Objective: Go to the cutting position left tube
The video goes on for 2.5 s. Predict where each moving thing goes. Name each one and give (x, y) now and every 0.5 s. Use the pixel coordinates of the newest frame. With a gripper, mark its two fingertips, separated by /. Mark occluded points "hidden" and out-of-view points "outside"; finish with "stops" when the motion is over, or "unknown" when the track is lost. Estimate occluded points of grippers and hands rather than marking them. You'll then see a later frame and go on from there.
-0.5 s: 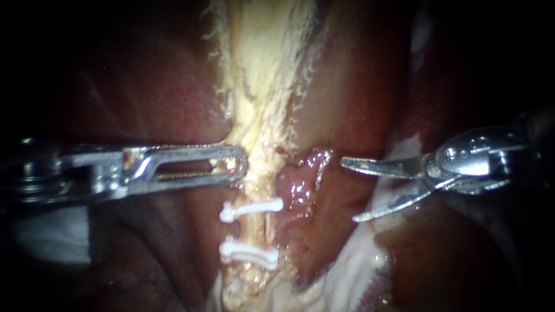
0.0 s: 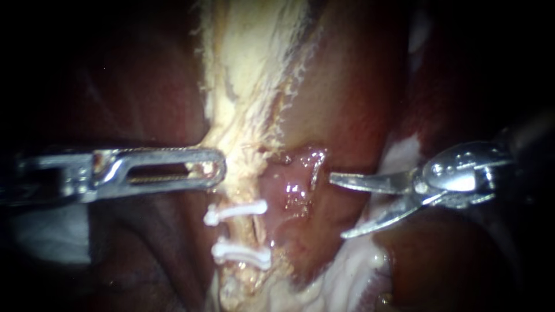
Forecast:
pale gallbladder with clipped duct: (248, 123) (240, 123) (236, 122) stops
left gripper: (225, 166)/(222, 172) (210, 164)/(207, 169) (201, 164)/(198, 170) stops
right gripper: (330, 178)/(341, 235) (278, 203)/(286, 257) (238, 221)/(243, 270) (227, 221)/(224, 269) (218, 225)/(206, 275) (213, 228)/(200, 280)

